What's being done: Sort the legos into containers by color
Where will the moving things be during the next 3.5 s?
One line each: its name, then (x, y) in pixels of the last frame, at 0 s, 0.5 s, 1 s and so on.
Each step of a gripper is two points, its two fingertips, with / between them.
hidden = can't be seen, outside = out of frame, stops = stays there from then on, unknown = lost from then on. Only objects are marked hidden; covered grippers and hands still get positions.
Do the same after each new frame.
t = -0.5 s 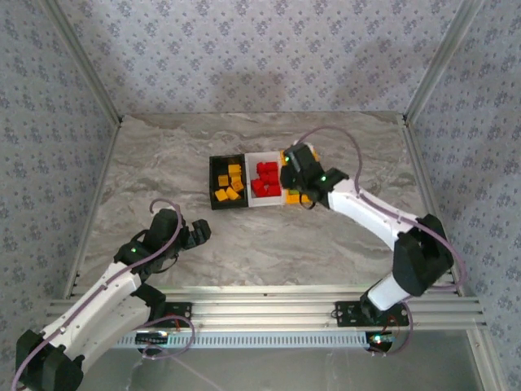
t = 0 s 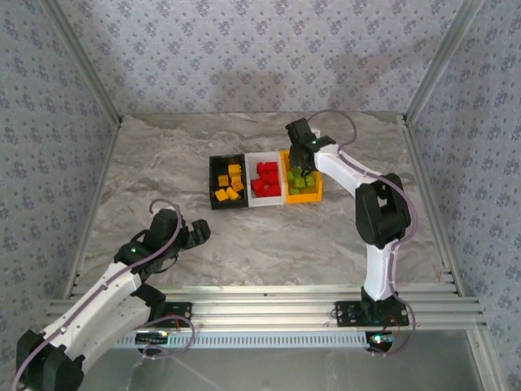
robot's left gripper: (177, 237)/(203, 227) (172, 233)/(198, 223) (140, 184)/(170, 173) (141, 190)/(169, 186) (146, 191)/(173, 188) stops
robot's right gripper: (299, 160)/(307, 162) (295, 154)/(317, 158) (297, 171)/(327, 175) (318, 175)/(348, 179) (325, 175)/(356, 177) (358, 182)/(389, 187) (350, 195)/(378, 197) (350, 186)/(377, 188)

